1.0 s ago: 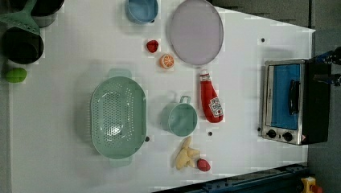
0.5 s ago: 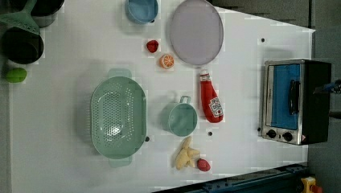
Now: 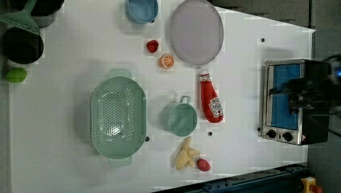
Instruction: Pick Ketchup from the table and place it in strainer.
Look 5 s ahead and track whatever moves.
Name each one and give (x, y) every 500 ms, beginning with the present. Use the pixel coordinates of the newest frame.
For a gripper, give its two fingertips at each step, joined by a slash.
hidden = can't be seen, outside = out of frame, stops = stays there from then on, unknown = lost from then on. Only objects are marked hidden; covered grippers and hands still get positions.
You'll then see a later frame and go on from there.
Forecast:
red ketchup bottle: (211, 99) (211, 99) (211, 99) (211, 98) (211, 98) (223, 97) (264, 87) (246, 87) (186, 109) (136, 114) (117, 119)
robot gripper: (269, 92)/(290, 104) (233, 102)/(264, 104) (225, 99)/(256, 100) (216, 102)/(241, 103) (207, 106)/(227, 106) (217, 108)/(235, 107) (254, 100)/(274, 99) (235, 102)/(256, 102) (176, 124)/(198, 124) (127, 128)/(150, 128) (119, 125)/(143, 126)

